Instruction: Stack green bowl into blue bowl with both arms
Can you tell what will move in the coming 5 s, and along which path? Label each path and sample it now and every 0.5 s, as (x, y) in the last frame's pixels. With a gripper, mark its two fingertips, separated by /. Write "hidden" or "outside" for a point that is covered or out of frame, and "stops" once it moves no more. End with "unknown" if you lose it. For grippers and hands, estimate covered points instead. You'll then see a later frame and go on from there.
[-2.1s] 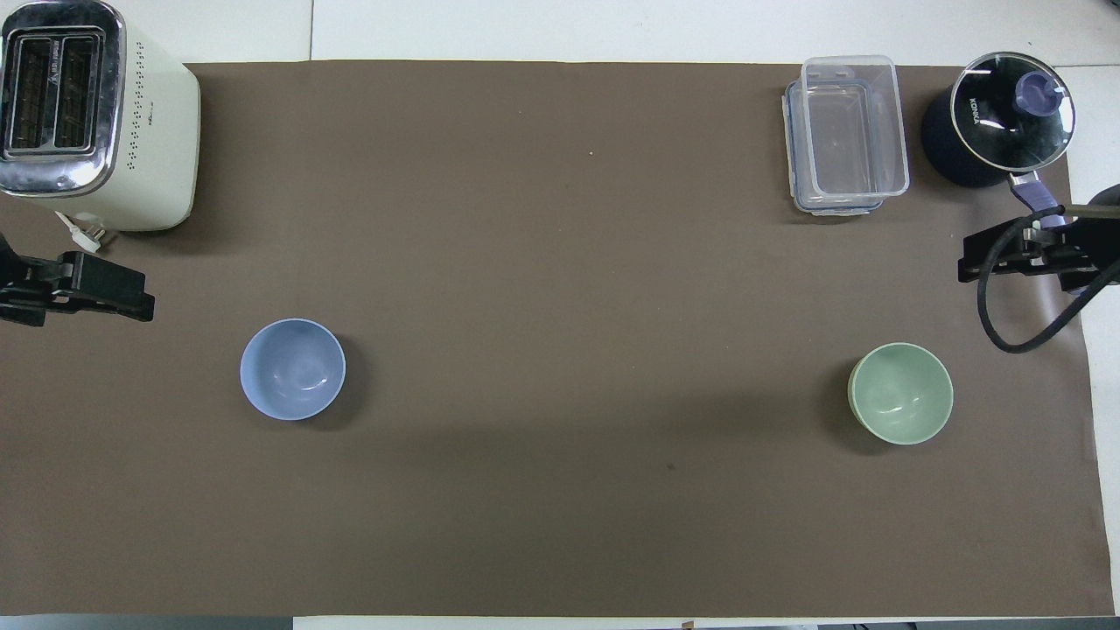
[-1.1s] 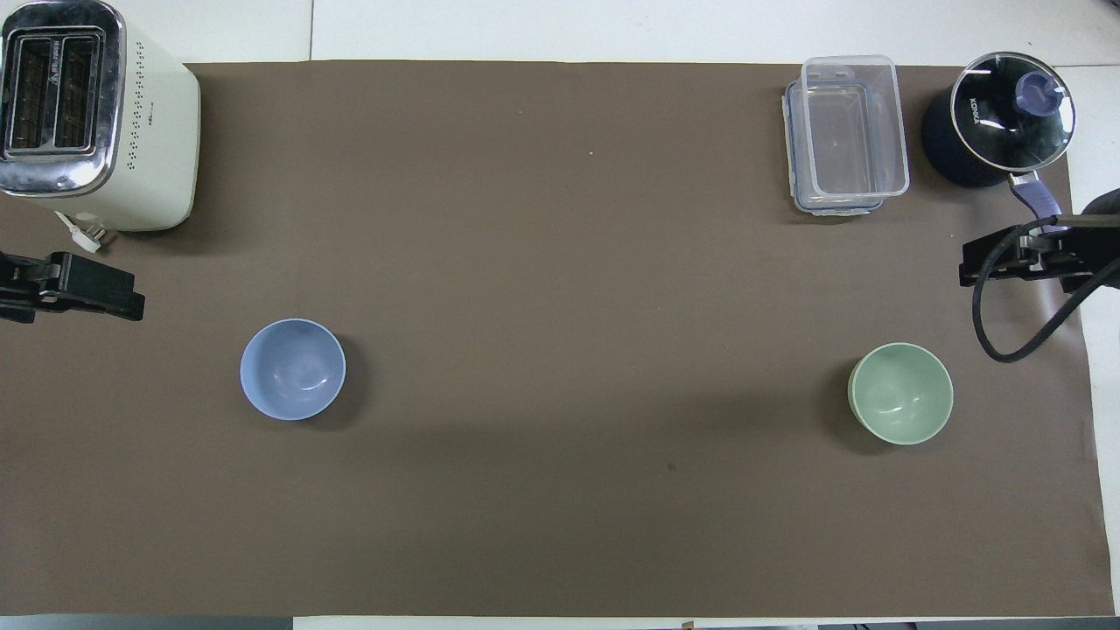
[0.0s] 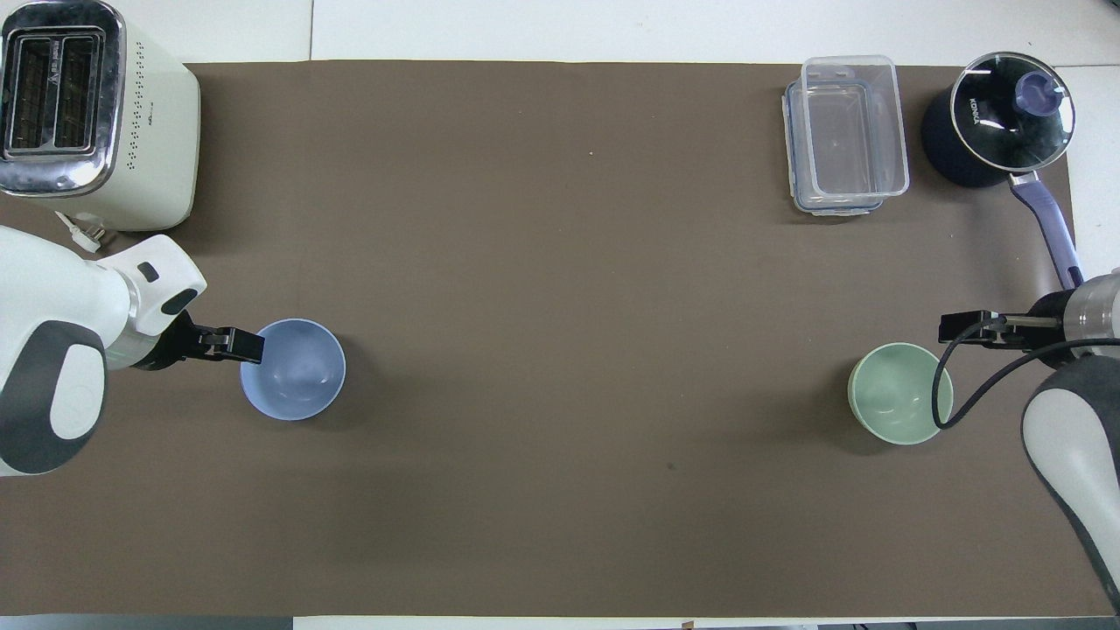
blue bowl: (292, 369) (292, 369) (292, 369) (297, 363) (372, 359) (531, 382) (557, 404) stops
green bowl: (901, 394) (901, 394) (901, 394) (900, 393) (898, 391) (907, 376) (935, 339) (935, 315) (844, 285) (642, 312) (573, 359)
robot's left gripper: (253, 352)/(183, 350) (272, 359)/(208, 354) (280, 375)/(222, 367) (256, 373)/(250, 372) (326, 328)/(322, 328) (502, 393)/(499, 392) (515, 401)/(512, 401) (517, 380)/(492, 381) (345, 259)/(272, 285) (167, 303)/(80, 317) (130, 308)/(33, 320)
robot's right gripper: (1024, 342)/(944, 333) (1007, 381)/(938, 378) (978, 396)/(924, 394) (948, 393)/(942, 393) (946, 392)/(943, 392) (960, 379)/(957, 379) (997, 338)/(994, 338) (988, 299)/(985, 299) (871, 292)/(868, 291) (700, 327)/(697, 326) (622, 374)/(619, 374)

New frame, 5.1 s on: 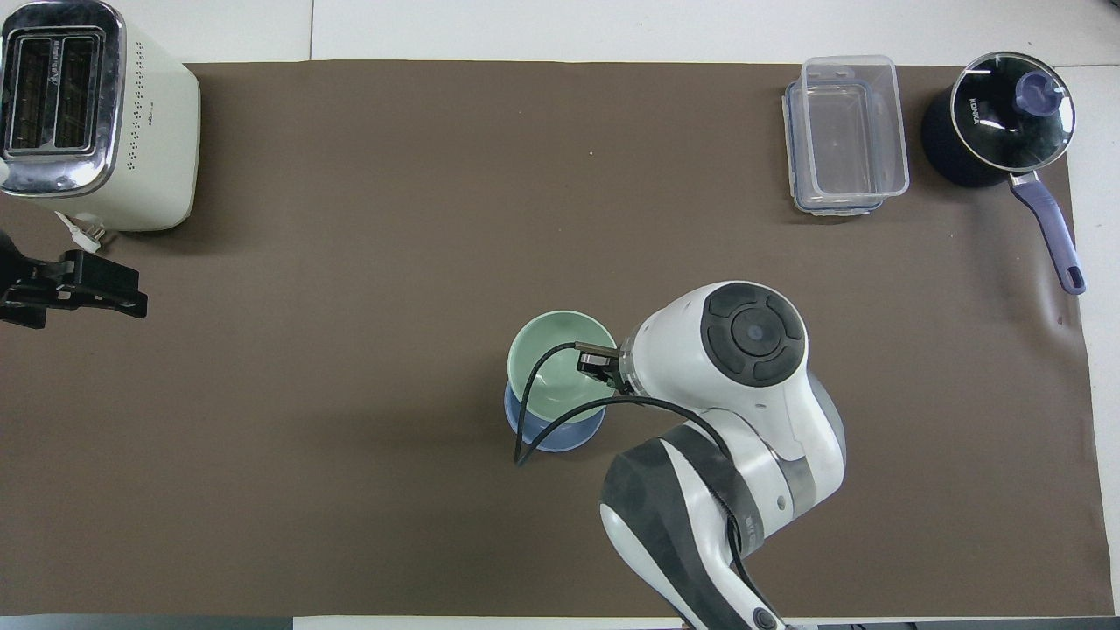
green bowl: (563, 366) (555, 378) (554, 392) stops
robot's left gripper: (135, 304)/(39, 316) (122, 294)/(25, 307) (114, 292)/(16, 305) stops
robot's right gripper: (616, 380)/(614, 380) (607, 393)/(605, 392) (606, 403)/(603, 402) (607, 411)/(605, 410) (644, 407)/(591, 395) (809, 352)/(736, 328) (926, 318)/(848, 298) (1015, 295)/(928, 277) (1054, 289)/(957, 275) (1060, 290)/(961, 276) (1065, 277)/(965, 263)

